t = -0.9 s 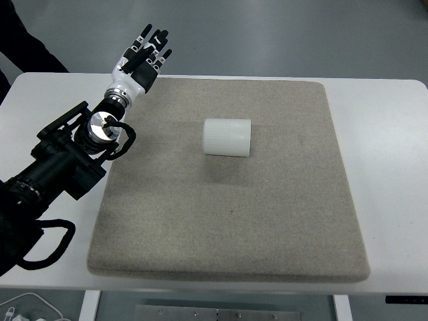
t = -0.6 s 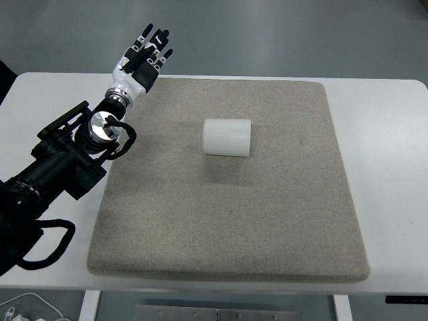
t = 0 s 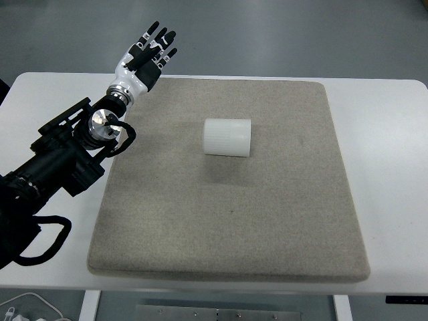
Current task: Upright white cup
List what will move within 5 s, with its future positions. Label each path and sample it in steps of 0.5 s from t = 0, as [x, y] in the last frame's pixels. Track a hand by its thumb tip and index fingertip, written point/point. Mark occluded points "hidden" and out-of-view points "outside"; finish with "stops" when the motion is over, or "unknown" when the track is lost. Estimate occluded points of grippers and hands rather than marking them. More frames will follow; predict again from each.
white cup: [227, 138] [227, 138] [227, 138] [227, 138] [227, 138] [227, 138] [226, 138] [225, 138] [232, 120] [237, 94] [234, 92]
black and white robot hand: [175, 32]/[158, 22] [227, 53]/[213, 18] [236, 97]/[243, 51] [236, 125]/[258, 78] [230, 142]/[257, 99] [230, 154]/[257, 114] [233, 159]/[259, 123] [235, 159]/[259, 126] [245, 140]/[265, 106] [252, 107]/[263, 70] [246, 99]/[253, 60]

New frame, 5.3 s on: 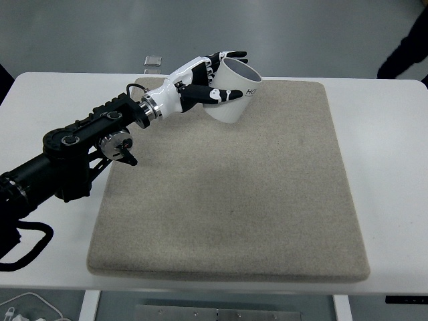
white cup: [232, 90] [218, 90] [212, 104] [211, 109] [212, 113] [207, 114] [204, 112] [199, 127] stops
black and white robot hand: [242, 94]/[246, 54] [224, 95]/[226, 50] [221, 110]/[223, 67] [221, 116]/[221, 73] [222, 121]/[223, 78] [217, 121]/[215, 79] [214, 118]/[210, 76] [215, 121]/[208, 73] [214, 108]/[206, 60] [211, 65]/[196, 17] [197, 47]/[175, 6]

